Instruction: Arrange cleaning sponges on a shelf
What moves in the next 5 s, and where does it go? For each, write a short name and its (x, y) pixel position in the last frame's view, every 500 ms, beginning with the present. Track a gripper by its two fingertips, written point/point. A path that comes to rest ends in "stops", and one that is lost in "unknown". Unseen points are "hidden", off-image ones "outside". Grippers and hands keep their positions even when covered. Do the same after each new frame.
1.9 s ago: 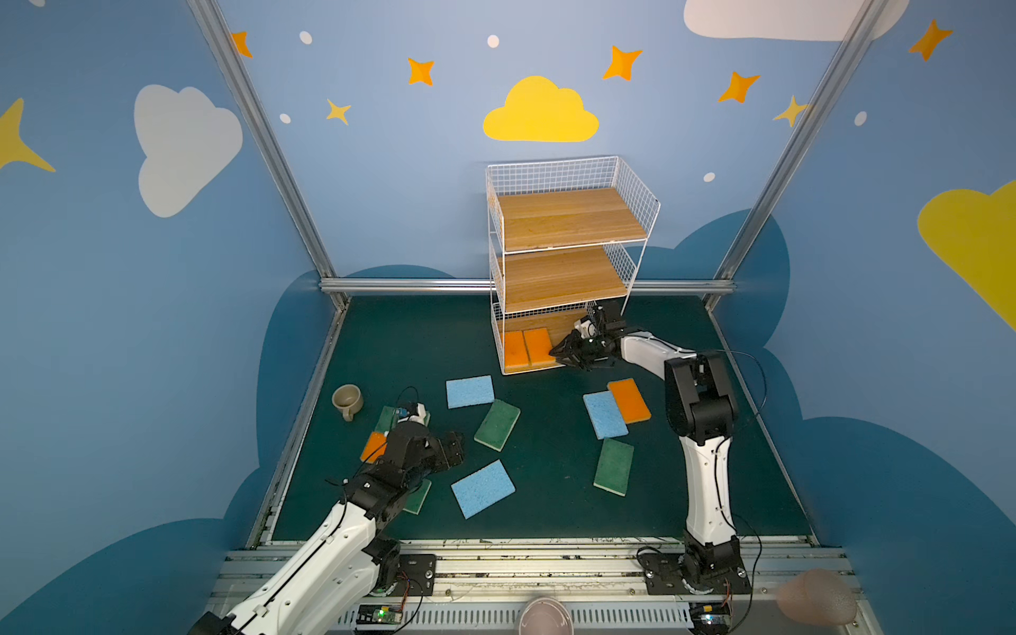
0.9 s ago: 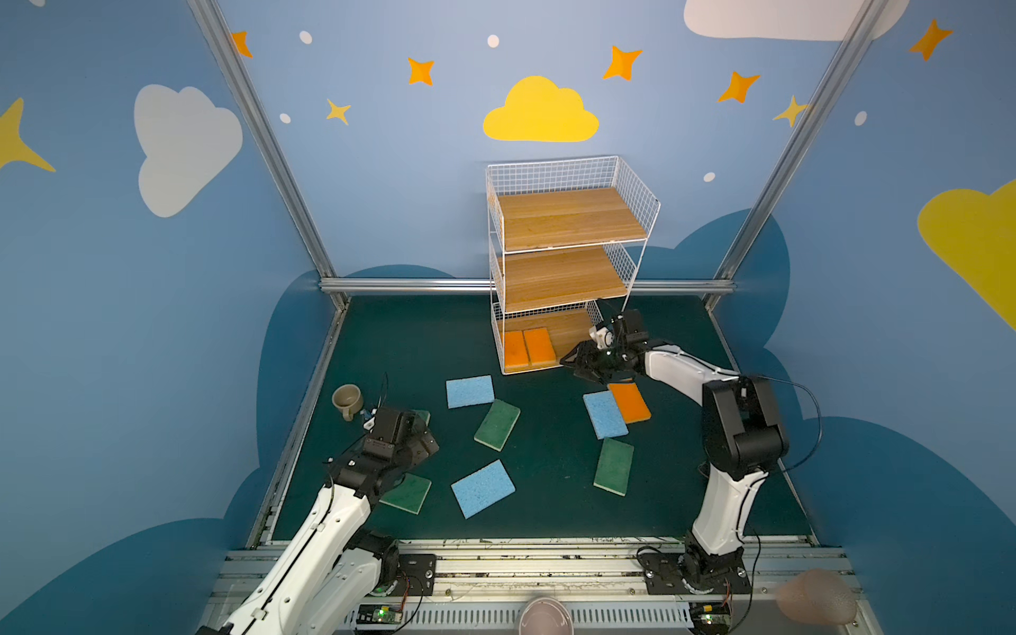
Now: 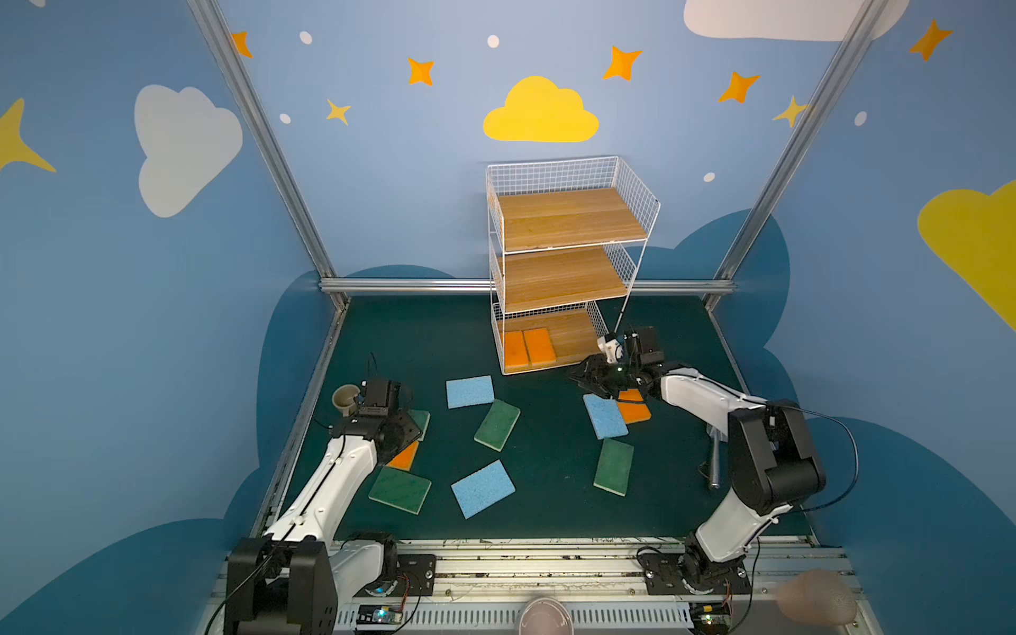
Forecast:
orange sponge with yellow underside: (403, 451) (403, 452) (433, 443) (470, 432) (471, 431) stops
green sponge: (402, 422) (402, 422) hidden hidden hidden (429, 411) stops
green sponge: (497, 424) (497, 424) (497, 424) (516, 416) (516, 416) (516, 416) (516, 416) (524, 419) stops
left gripper: (411, 421)/(419, 435) (416, 424)/(422, 438) (465, 416)/(470, 432) (511, 391)/(514, 408) (486, 420)/(489, 441) (462, 447)/(465, 471) (462, 435)/(467, 456) (451, 427)/(456, 449) (444, 418)/(449, 438) (444, 425)/(450, 447) (445, 432)/(451, 454)
right gripper: (573, 376)/(584, 391) (573, 376)/(584, 391) (573, 376)/(584, 391) (567, 378)/(578, 391) (529, 388)/(538, 400) (494, 397)/(502, 408) (497, 397)/(505, 408) (498, 414)/(506, 429) (492, 416)/(500, 429) (484, 411)/(491, 423) (479, 407)/(485, 419)

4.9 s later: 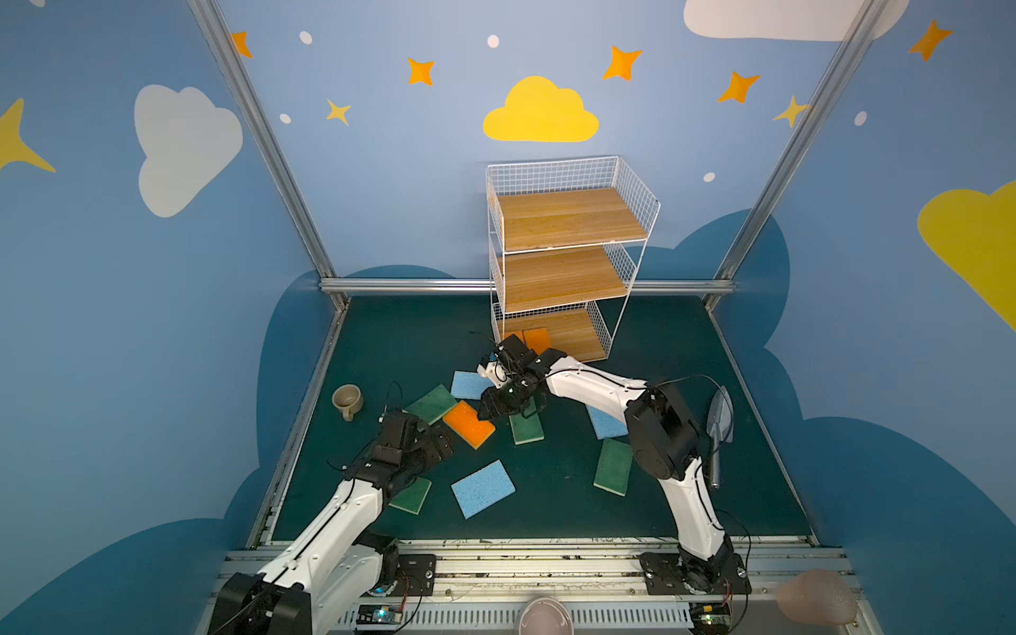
left gripper: (444, 432)/(451, 454) (445, 432)/(451, 455) (446, 433)/(452, 455) (446, 433)/(452, 456) (446, 433)/(452, 456) (446, 433)/(452, 456) (447, 432)/(453, 455) (452, 430)/(459, 451) (458, 425)/(464, 446) stops
right gripper: (478, 406)/(484, 419) (483, 407)/(488, 420) (488, 408)/(491, 420) (491, 409)/(495, 421) (493, 408)/(500, 420) (500, 406)/(508, 419) (527, 409)/(535, 422) (559, 401)/(568, 412) (547, 397)/(556, 408) (510, 402)/(519, 413) (487, 404)/(496, 413)

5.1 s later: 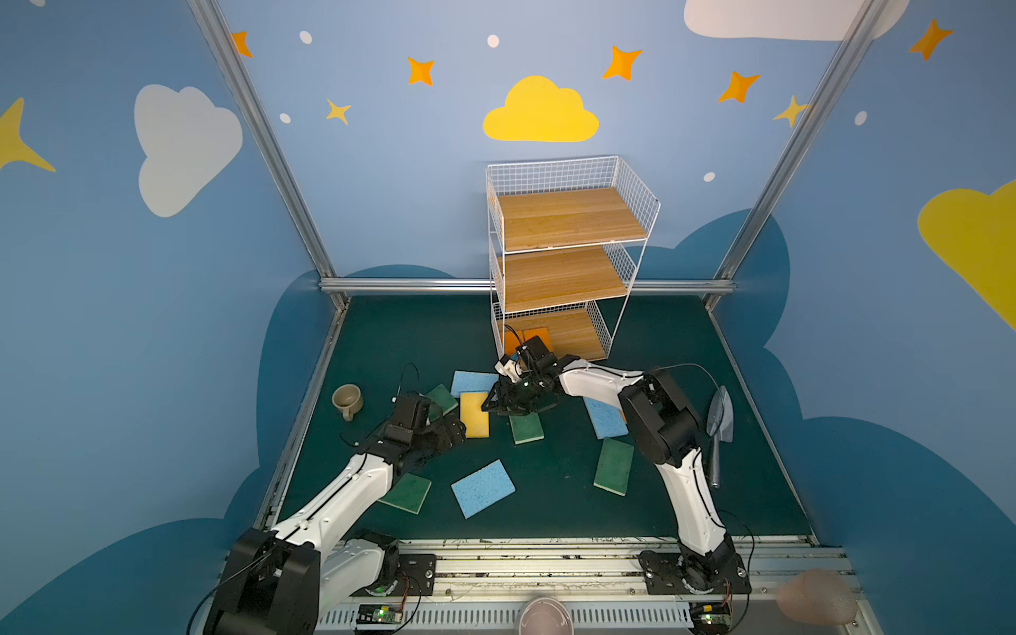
orange sponge with yellow underside: (475, 414) (470, 414) (477, 409) (515, 410) (562, 412) (563, 416) (559, 418) (559, 418) (557, 420) (559, 414) (570, 392)
right gripper: (483, 405)/(492, 413) (479, 410)/(484, 416) (487, 404)/(491, 411) (514, 410)/(514, 417) (545, 418)/(542, 427) (565, 411)/(569, 420) (576, 407)/(584, 418) (571, 414)/(578, 424) (567, 421)/(572, 428) (571, 418)/(575, 424) (580, 398)/(585, 404)

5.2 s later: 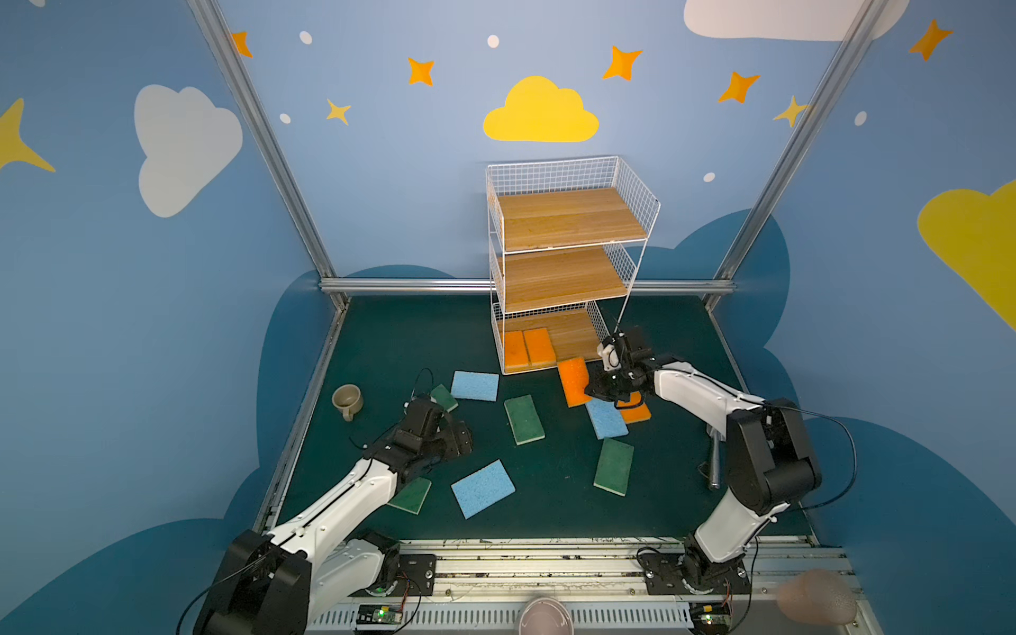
orange sponge with yellow underside: (575, 381) (578, 367) (576, 363) (571, 364) (570, 363) (568, 361) (569, 358) stops
right gripper: (584, 387)/(589, 394) (588, 374)/(591, 381) (582, 366)/(587, 375) (573, 366)/(581, 375) (575, 375)/(583, 383) (578, 374)/(586, 383) (579, 370)/(587, 379) (581, 366)/(589, 375) (578, 363)/(586, 372) (581, 368)/(589, 378) (588, 379)/(596, 390)

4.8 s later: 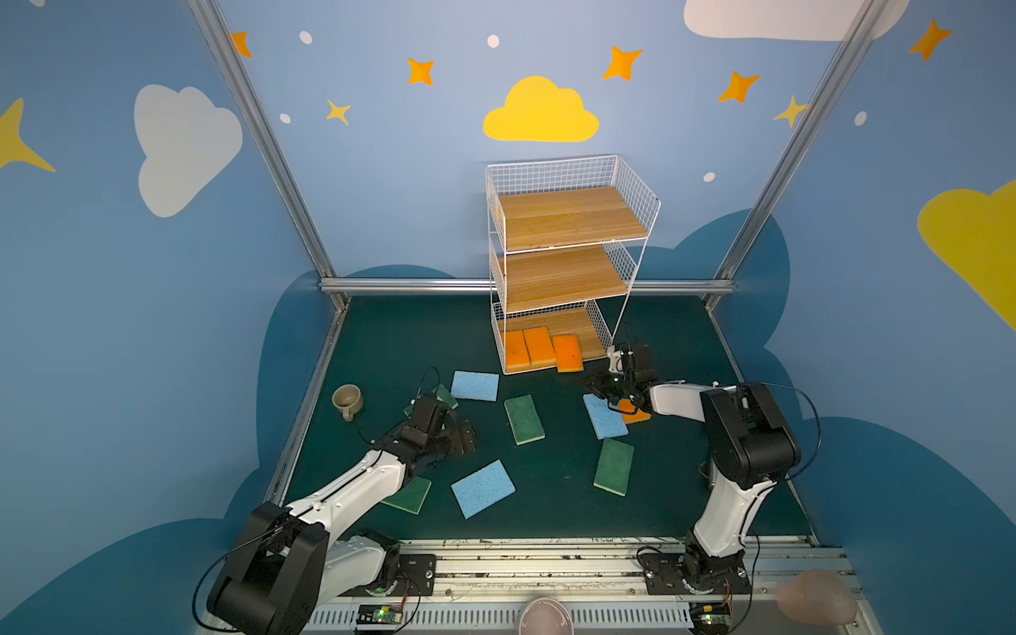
right gripper: (591, 381)/(599, 392) (584, 375)/(592, 386) (577, 369)/(585, 380) (570, 364)/(578, 375) (570, 364)/(578, 375) (578, 357)/(586, 368) (591, 344)/(600, 356) (620, 332)/(627, 346) (622, 317)/(627, 331) (616, 317)/(620, 333) (600, 323)/(608, 340)

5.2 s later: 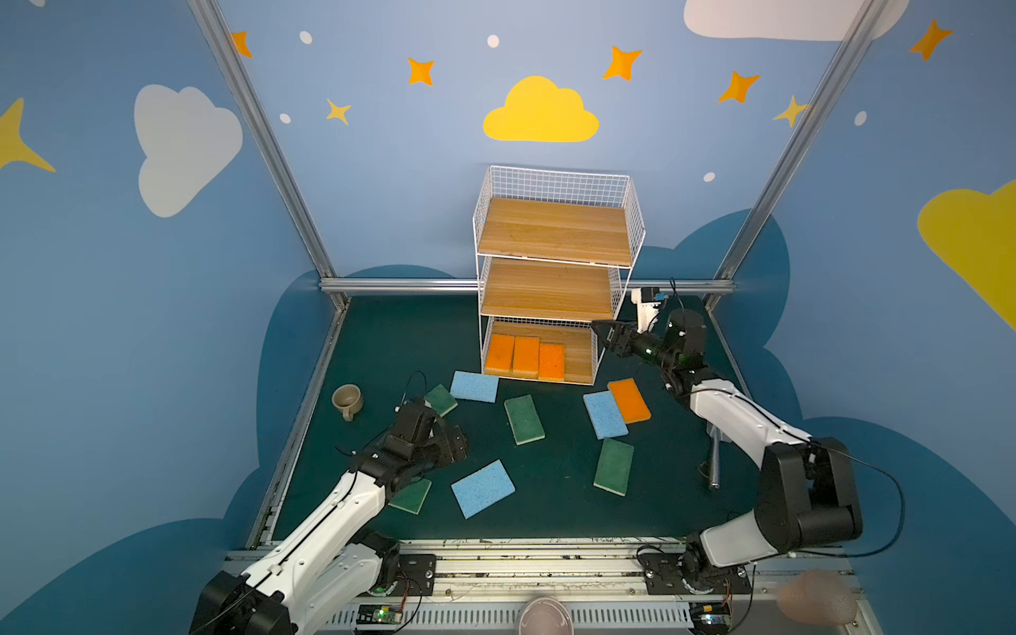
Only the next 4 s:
orange sponge: (629, 400) (629, 400) (629, 400) (627, 400) (627, 400) (627, 402) (621, 400) (605, 393) (590, 386)
left gripper: (463, 433)/(467, 459) (479, 419)/(481, 446) (503, 413)/(505, 441) (502, 418)/(505, 444) (500, 420)/(503, 447) (497, 423)/(500, 451) (492, 427)/(496, 454) (485, 433)/(489, 459) (478, 440)/(483, 464)
right gripper: (592, 324)/(603, 341) (648, 348)/(652, 367) (657, 398)/(667, 414) (648, 406)/(657, 421) (643, 410)/(652, 422) (641, 413)/(650, 423) (639, 412)/(647, 422) (621, 407)/(630, 417) (604, 402)/(613, 412)

